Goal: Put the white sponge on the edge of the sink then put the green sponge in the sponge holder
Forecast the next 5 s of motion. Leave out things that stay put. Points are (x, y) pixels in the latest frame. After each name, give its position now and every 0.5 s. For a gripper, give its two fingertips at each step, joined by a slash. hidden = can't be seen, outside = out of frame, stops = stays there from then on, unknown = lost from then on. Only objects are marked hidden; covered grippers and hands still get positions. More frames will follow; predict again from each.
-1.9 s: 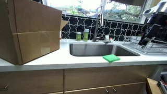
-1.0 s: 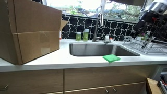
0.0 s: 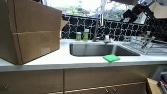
gripper: (126, 25)/(121, 22) (125, 26)/(118, 23) (121, 31)/(114, 29) (120, 31)/(114, 29) (118, 32)/(112, 29) (114, 34)/(109, 31) (113, 36)/(108, 33) (111, 37)/(107, 35) (109, 37)/(107, 36) (109, 36)/(108, 36) (109, 35)/(109, 35)

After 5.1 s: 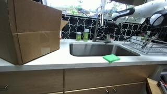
white sponge: (108, 38) (109, 35) (112, 32) (116, 35) (117, 38) (118, 38) (127, 42) (134, 47) (135, 52) (134, 55) (134, 56)
gripper: (109, 35)/(109, 35) (110, 32)/(110, 32) (113, 29)/(112, 29) (117, 32)/(116, 32) (118, 35)/(117, 35) (118, 35)/(118, 35) (128, 38)/(127, 39) (132, 44)/(131, 44) (131, 49)/(131, 49) (132, 51)/(131, 51) (130, 52)/(129, 53)

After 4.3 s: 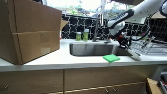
gripper: (131, 51)/(131, 51) (131, 52)/(130, 52) (130, 53)/(128, 53) (130, 50)/(124, 53) (128, 46)/(119, 51) (123, 47)/(114, 51) (117, 50)/(109, 54) (115, 53)/(108, 57) (114, 55)/(109, 57) (112, 56)/(111, 56) (112, 55)/(111, 56)

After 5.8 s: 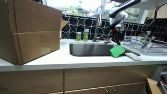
green sponge: (117, 51) (119, 49) (120, 46) (120, 43) (120, 40) (119, 37) (117, 35) (114, 33) (111, 32) (109, 33) (108, 35)
gripper: (120, 45)/(119, 46) (123, 39)/(122, 39) (122, 39)/(122, 39) (122, 38)/(121, 38) (120, 31)/(120, 31) (120, 31)/(120, 31) (117, 29)/(116, 29) (112, 28)/(112, 28) (112, 28)/(111, 28) (110, 29)/(109, 29) (109, 32)/(108, 32)

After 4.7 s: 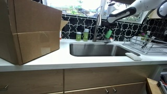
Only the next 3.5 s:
green sponge: (109, 34) (108, 36) (107, 38) (107, 38) stops
gripper: (109, 30)/(109, 30) (108, 33)/(108, 33) (108, 34)/(108, 34) (110, 35)/(106, 35) (112, 32)/(105, 32) (118, 26)/(111, 25) (131, 24)/(123, 24) (144, 25)/(134, 26)

